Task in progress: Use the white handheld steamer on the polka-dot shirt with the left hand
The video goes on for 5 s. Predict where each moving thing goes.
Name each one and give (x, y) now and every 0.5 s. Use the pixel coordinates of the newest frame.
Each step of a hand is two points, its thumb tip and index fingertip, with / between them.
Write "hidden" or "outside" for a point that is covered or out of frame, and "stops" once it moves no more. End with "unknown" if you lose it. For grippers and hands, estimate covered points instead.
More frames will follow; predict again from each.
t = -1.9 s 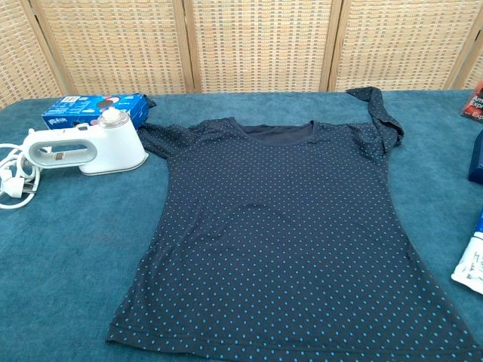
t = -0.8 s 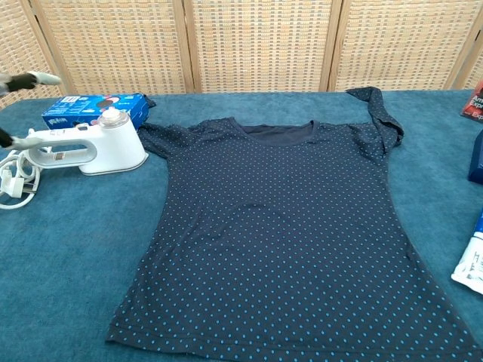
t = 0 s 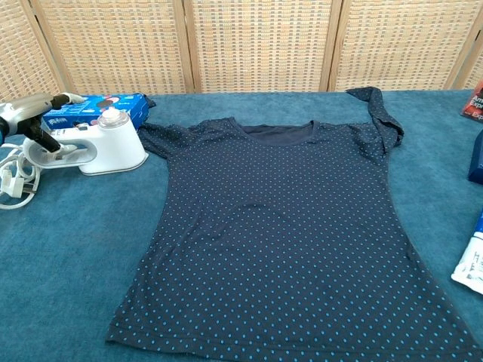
white handheld steamer: (91, 146) (92, 143) (95, 141) (93, 129) (92, 116) (146, 113) (200, 138) (229, 160) (252, 179) (283, 209) (309, 238)
left robot hand: (77, 147)/(84, 100) (76, 145)/(82, 100) (83, 142)/(89, 99) (84, 131)/(86, 103) (84, 119)/(85, 95) (134, 114)/(141, 89) (188, 136)/(198, 112) (215, 157)/(225, 135) (235, 176)/(247, 152) (262, 202)/(279, 178) (281, 227)/(306, 203)

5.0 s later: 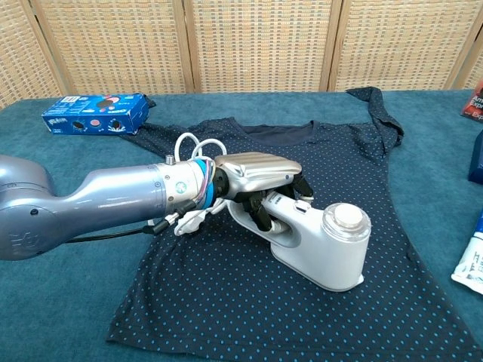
white handheld steamer: (309, 238) (267, 219) (227, 193) (241, 216) (271, 251) (283, 268) (248, 242) (219, 226) (230, 259) (232, 278) (207, 258)
left robot hand: (281, 227)/(306, 203) (247, 207)/(269, 185) (209, 185)/(230, 161) (219, 206)/(245, 181) (242, 238)/(274, 213) (250, 253)/(284, 228) (220, 229)/(251, 205) (193, 215)/(223, 192) (202, 246)/(235, 220) (202, 263)/(236, 236) (178, 247)/(211, 219)

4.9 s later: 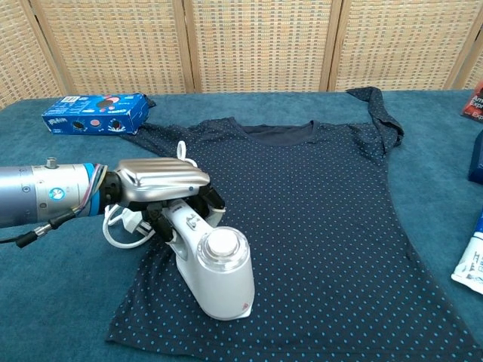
white handheld steamer: (210, 258) (192, 256) (193, 275) (187, 289) (157, 268) (129, 211) (80, 128) (91, 141) (100, 152) (105, 157) (105, 157)
left robot hand: (180, 247)/(214, 219) (164, 246)/(197, 218) (163, 263)/(199, 234) (156, 275)/(194, 245) (127, 256)/(164, 228) (105, 202)/(139, 170) (61, 124)/(80, 95) (77, 140)/(89, 114) (91, 154)/(102, 113) (78, 156)/(97, 91) (57, 152)/(79, 78)

